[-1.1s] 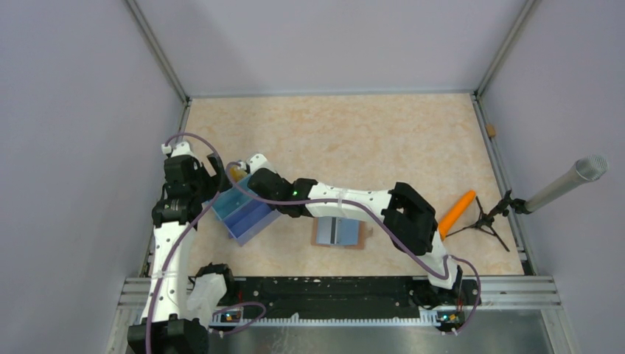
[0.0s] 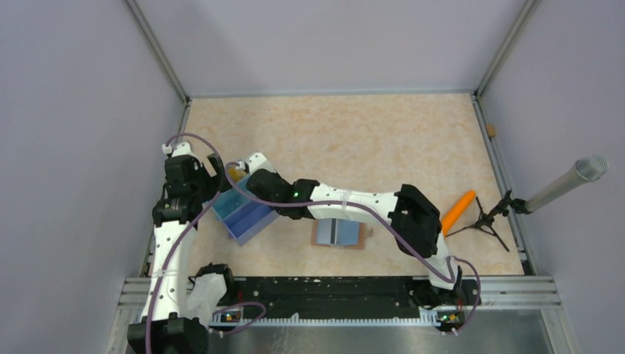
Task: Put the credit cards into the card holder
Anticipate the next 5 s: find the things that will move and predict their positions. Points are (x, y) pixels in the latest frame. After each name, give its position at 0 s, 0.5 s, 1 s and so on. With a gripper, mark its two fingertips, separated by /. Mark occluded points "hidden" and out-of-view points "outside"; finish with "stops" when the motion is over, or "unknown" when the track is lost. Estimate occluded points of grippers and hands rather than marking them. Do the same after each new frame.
robot's left gripper: (200, 192)/(227, 179) (202, 191)/(229, 179) (211, 188)/(237, 177) stops

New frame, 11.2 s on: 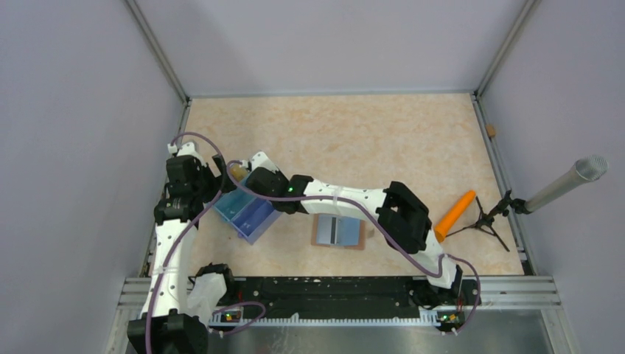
robot's left gripper: (208, 191)/(234, 179) (208, 191)/(234, 179) (209, 191)/(235, 179) (208, 191)/(234, 179) (208, 191)/(234, 179) (208, 191)/(234, 179) (208, 191)/(234, 179) (208, 191)/(234, 179) (209, 191)/(235, 179) (211, 190)/(236, 179) (234, 205)/(251, 193)

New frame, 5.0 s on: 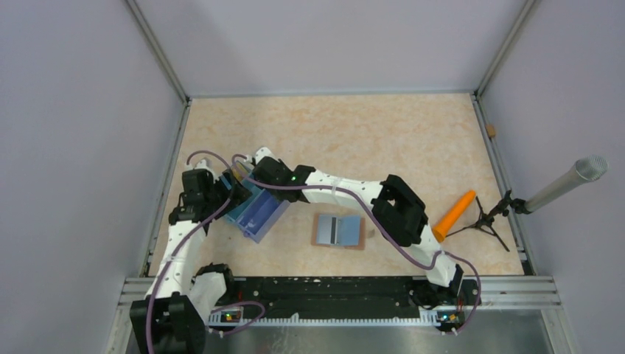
robot's left gripper: (233, 205)/(251, 193) (245, 203)/(257, 197) (245, 204)/(256, 198) (244, 204)/(256, 198) (245, 204)/(256, 198) (242, 202)/(256, 193) (216, 201)/(237, 185) (197, 217)/(214, 196) (198, 217)/(209, 200) (203, 209)/(209, 200) (204, 209)/(209, 200)
robot's right gripper: (280, 191)/(288, 183) (282, 190)/(288, 184) (281, 187)/(288, 181) (281, 185)/(288, 179) (278, 187)/(288, 178) (277, 192)/(292, 179) (265, 180)/(279, 169) (255, 181)/(268, 170) (257, 176)/(268, 166) stops

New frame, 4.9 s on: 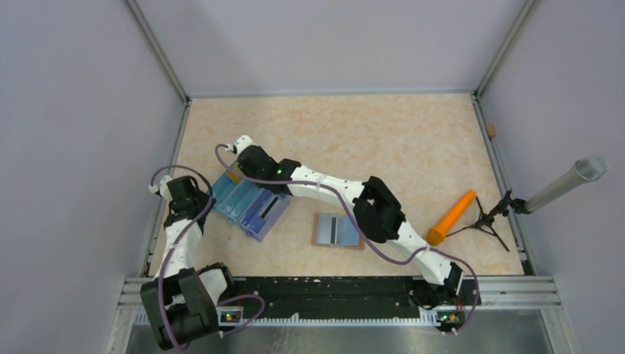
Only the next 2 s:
robot's right gripper: (258, 176)/(266, 168) (258, 176)/(265, 168) (257, 173)/(262, 168) (255, 167)/(256, 166) (254, 162)/(255, 162)

